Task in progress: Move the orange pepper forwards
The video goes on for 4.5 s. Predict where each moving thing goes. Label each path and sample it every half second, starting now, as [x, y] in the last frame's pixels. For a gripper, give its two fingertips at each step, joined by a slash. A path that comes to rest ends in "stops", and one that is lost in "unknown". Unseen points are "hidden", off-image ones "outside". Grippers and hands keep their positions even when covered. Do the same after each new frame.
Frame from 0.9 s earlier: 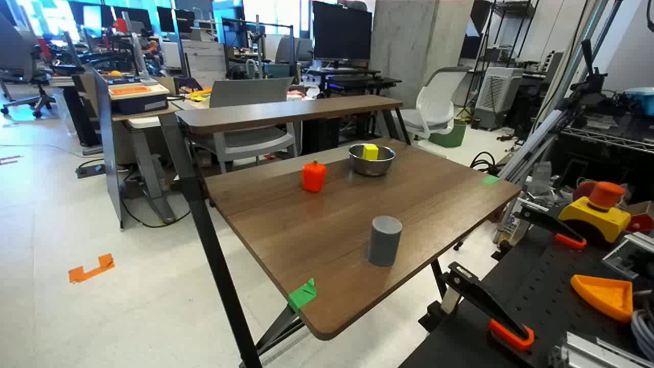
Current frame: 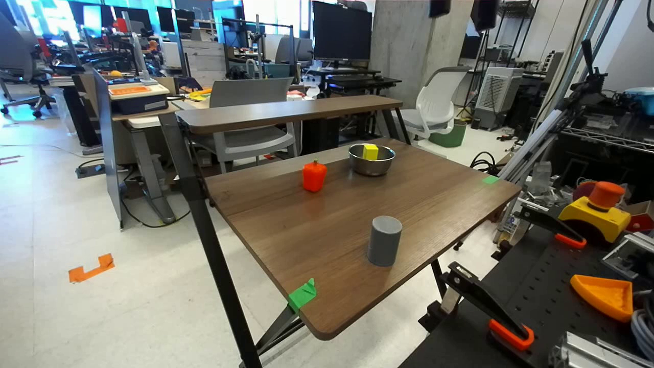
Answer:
orange bell pepper: [314, 177] [314, 177] [314, 177] [314, 177] [314, 177] [316, 177] [321, 178] [351, 182] [401, 190] [423, 196]
gripper: [484, 28]/[442, 15] [395, 75]/[353, 72] [363, 107]/[326, 110] [346, 135]/[309, 140] [330, 152]/[294, 158] [319, 168]/[292, 174] [319, 171]/[299, 175] [358, 175]/[340, 181] [413, 185]/[397, 192] [435, 186]/[415, 199]

